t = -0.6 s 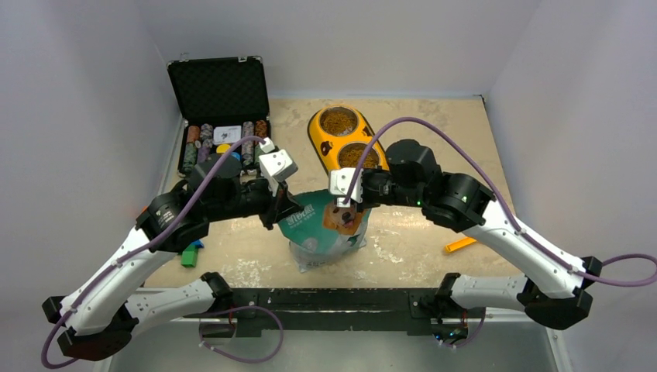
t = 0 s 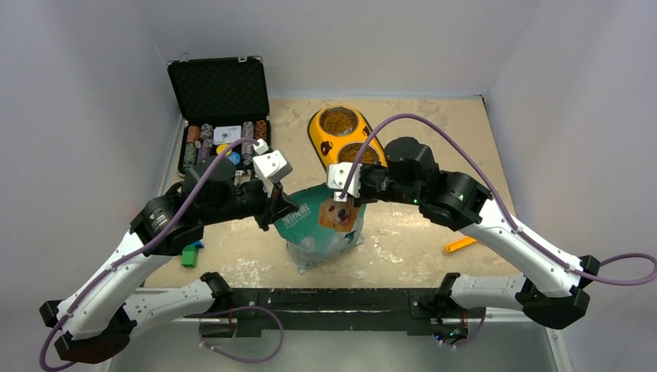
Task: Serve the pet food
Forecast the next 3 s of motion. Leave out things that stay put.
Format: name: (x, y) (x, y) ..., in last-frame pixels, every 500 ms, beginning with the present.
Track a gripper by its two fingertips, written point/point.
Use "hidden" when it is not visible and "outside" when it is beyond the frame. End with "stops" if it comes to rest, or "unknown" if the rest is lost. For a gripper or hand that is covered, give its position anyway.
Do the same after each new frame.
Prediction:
robot's left gripper: (297, 206)/(297, 206) (296, 206)/(296, 206) (295, 204)/(295, 204) (293, 208)/(293, 208) (283, 199)/(292, 212) (245, 131)/(268, 147) (138, 95)/(168, 109)
robot's right gripper: (340, 176)/(340, 176) (342, 176)/(342, 176) (344, 174)/(344, 173) (353, 177)/(357, 162) (365, 189)/(372, 159) (395, 139)/(430, 116) (483, 94)/(533, 92)

